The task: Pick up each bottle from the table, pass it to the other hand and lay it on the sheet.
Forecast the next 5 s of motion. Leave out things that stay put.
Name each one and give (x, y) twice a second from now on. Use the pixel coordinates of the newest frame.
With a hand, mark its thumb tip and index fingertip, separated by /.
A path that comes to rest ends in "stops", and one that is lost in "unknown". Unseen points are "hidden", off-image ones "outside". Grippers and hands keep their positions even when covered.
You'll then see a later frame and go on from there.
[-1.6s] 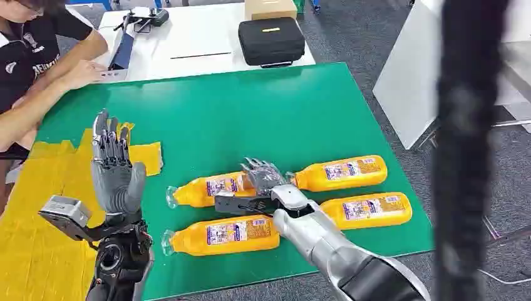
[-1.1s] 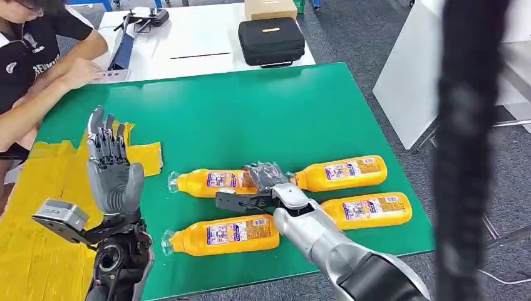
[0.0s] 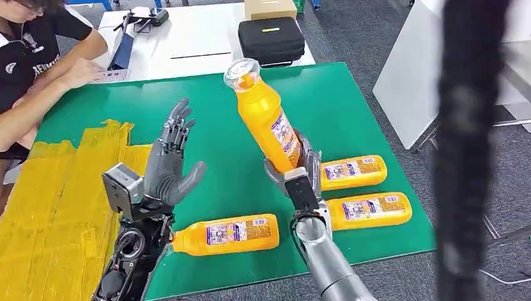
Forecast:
orange detergent bottle: (267, 121) (256, 128) (245, 134) (240, 140) (235, 146) (246, 153) (232, 154) (211, 154) (206, 153) (201, 153) (191, 149)
left robot hand: (203, 164)/(186, 99) (213, 167)/(199, 101) (223, 170)/(209, 106) (233, 174)/(211, 118) (242, 178)/(212, 130) (246, 175)/(235, 102) (247, 168)/(218, 98) (233, 159)/(186, 92) (221, 156)/(187, 101) (210, 153)/(187, 110) (194, 147)/(180, 115)
right robot hand: (266, 161)/(295, 132) (255, 170)/(283, 138) (245, 178)/(272, 143) (240, 186)/(266, 145) (236, 194)/(260, 148) (225, 200)/(258, 161) (218, 199)/(249, 158) (216, 196)/(238, 156) (218, 196)/(235, 153) (220, 196)/(232, 151) (222, 196)/(233, 146)
human hand on the left: (94, 76)/(105, 70) (98, 74)/(110, 71) stops

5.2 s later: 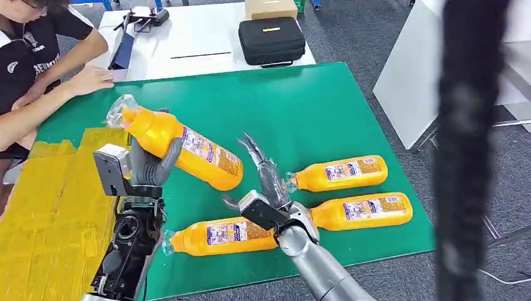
orange detergent bottle: (179, 144) (146, 135) (106, 111) (109, 139) (101, 160) (101, 149) (101, 138) (100, 123) (103, 110) (105, 90) (107, 89)
orange detergent bottle: (224, 236) (224, 236) (224, 236) (224, 236) (224, 236) (224, 236) (224, 236) (224, 236) (224, 236) (224, 236) (225, 221)
left robot hand: (179, 139)/(164, 110) (161, 131)/(129, 104) (124, 126)/(80, 93) (138, 148)/(129, 108) (133, 168)/(127, 131) (134, 160)/(129, 127) (136, 151)/(131, 123) (163, 142)/(130, 108) (161, 141)/(125, 108) (164, 143)/(129, 110) (171, 147)/(135, 111)
right robot hand: (223, 197)/(239, 139) (227, 195)/(246, 138) (236, 185)/(260, 123) (240, 184)/(266, 116) (241, 184)/(268, 116) (234, 208)/(239, 144) (226, 232)/(209, 171) (236, 247)/(207, 196) (246, 254)/(216, 213) (251, 256)/(228, 216) (251, 242)/(235, 204)
human hand on the left: (101, 73)/(114, 73) (101, 74)/(114, 75) (95, 73)/(108, 73) (98, 72)/(110, 73) (93, 70)/(105, 69) (96, 72)/(108, 72) (99, 74)/(111, 76) (96, 72)/(114, 70) (90, 72)/(109, 70) (85, 80)/(111, 72) (79, 83)/(101, 71)

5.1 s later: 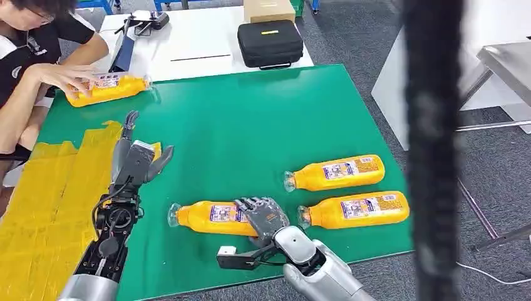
orange detergent bottle: (107, 89) (120, 88) (125, 89) stops
orange detergent bottle: (225, 219) (257, 168) (294, 134) (291, 120) (256, 133) (220, 156) (213, 162) (214, 163) (214, 165) (192, 164) (137, 160)
left robot hand: (172, 147)/(135, 111) (163, 145)/(128, 106) (174, 151)/(156, 106) (201, 166)/(200, 115) (210, 168)/(210, 118) (206, 161)/(198, 127) (206, 156)/(209, 114) (206, 153)/(212, 123) (207, 149)/(214, 132) (197, 142)/(195, 128) (151, 121)/(130, 106)
right robot hand: (251, 240)/(236, 202) (272, 199)/(279, 161) (288, 175)/(314, 138) (282, 165)/(310, 128) (256, 174)/(277, 135) (231, 194)/(243, 150) (226, 199)/(236, 155) (225, 202)/(236, 154) (225, 204)/(236, 153) (230, 203)/(243, 151) (244, 193)/(260, 142)
human hand on the left: (78, 83)/(100, 71) (86, 78)/(106, 68) (89, 82)/(108, 75) (89, 82)/(107, 73) (51, 81)/(64, 77) (21, 155)/(28, 165) outside outside outside outside outside
human hand on the right: (17, 104)/(22, 115) (15, 104)/(20, 115) (15, 104)/(20, 115) (15, 104)/(20, 115) (13, 95)/(12, 107) (18, 94)/(24, 102) (90, 36)/(99, 33) (94, 37)/(103, 34) (97, 38)/(106, 35) (99, 39)/(108, 35) (77, 43)/(87, 40)

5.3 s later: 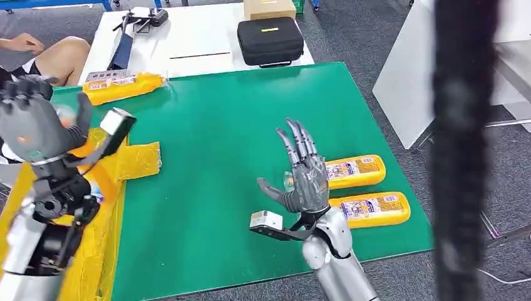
orange detergent bottle: (83, 158) (76, 139) (69, 121) (61, 102) (103, 83) (115, 77) stops
left robot hand: (84, 95)/(51, 80) (108, 119)/(87, 100) (133, 144)/(123, 120) (158, 169)/(159, 140) (169, 153)/(151, 128) (163, 148)/(148, 120) (166, 148)/(152, 121) (169, 147)/(155, 121) stops
right robot hand: (258, 180)/(277, 130) (280, 177)/(292, 127) (303, 174)/(308, 124) (325, 170)/(323, 121) (348, 165)/(342, 118) (350, 171)/(343, 129) (359, 176)/(356, 134) (359, 176)/(355, 135) (358, 178)/(354, 142) (360, 180)/(356, 146) (362, 182)/(360, 150)
human hand on the left: outside outside outside (17, 93)/(28, 76) (82, 64)/(94, 45) (93, 59)/(103, 39) outside outside outside outside outside
human hand on the right: (33, 50)/(44, 49) (38, 59)/(49, 59) (43, 68)/(53, 70) (48, 76)/(58, 80) (52, 75)/(61, 82) (56, 76)/(65, 83) outside outside outside outside outside

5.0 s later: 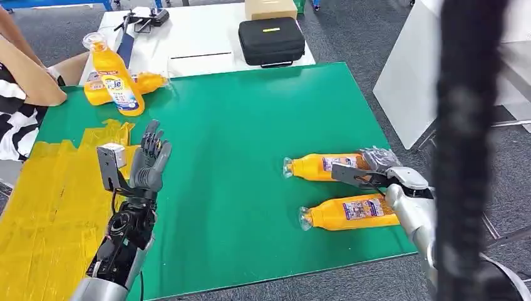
orange detergent bottle: (335, 167) (324, 135) (295, 136) (265, 136) (235, 137) (222, 141) (211, 144) (202, 146) (194, 149) (184, 149) (175, 149)
left robot hand: (168, 143)/(158, 121) (173, 145)/(162, 120) (189, 147)/(171, 117) (205, 150)/(179, 114) (221, 153)/(188, 111) (224, 162)/(185, 121) (223, 165)/(182, 120) (220, 163)/(177, 112) (216, 162)/(173, 104) (207, 157)/(172, 106) (194, 151)/(172, 115)
right robot hand: (362, 182)/(360, 150) (352, 160)/(354, 126) (317, 165)/(324, 129) (283, 169)/(293, 131) (248, 173)/(263, 133) (240, 175)/(254, 134) (233, 178)/(246, 137) (227, 182)/(239, 140) (221, 186)/(232, 144) (219, 189)/(227, 145) (220, 192)/(221, 143)

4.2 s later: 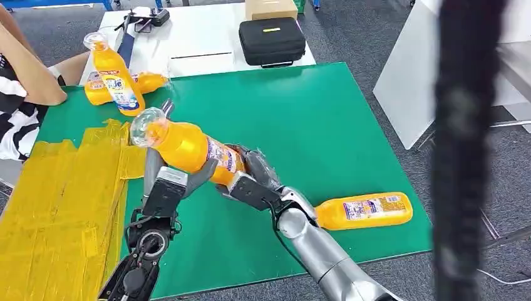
orange detergent bottle: (190, 150) (181, 149) (171, 148) (163, 153) (157, 165) (150, 178) (148, 182) (143, 176) (154, 170) (161, 170) (160, 170)
left robot hand: (215, 161)/(171, 101) (202, 155)/(172, 110) (189, 149)/(173, 119) (180, 151)/(172, 130) (175, 168)/(167, 143) (169, 185)/(163, 155) (165, 189)/(159, 161) (147, 182)/(135, 155) (168, 183)/(144, 150) (171, 171)/(139, 132) (177, 170)/(147, 128)
right robot hand: (218, 187)/(230, 146) (219, 190)/(224, 144) (220, 193)/(219, 142) (228, 194)/(225, 139) (247, 192)/(248, 134) (266, 189)/(272, 129) (285, 195)/(292, 136) (296, 206)/(300, 149) (309, 212)/(314, 157) (348, 225)/(346, 174) (383, 223)/(381, 179)
human hand on the left: outside outside outside outside outside outside outside outside (28, 7)/(23, 0) (98, 136)/(110, 141) (123, 155)/(116, 177)

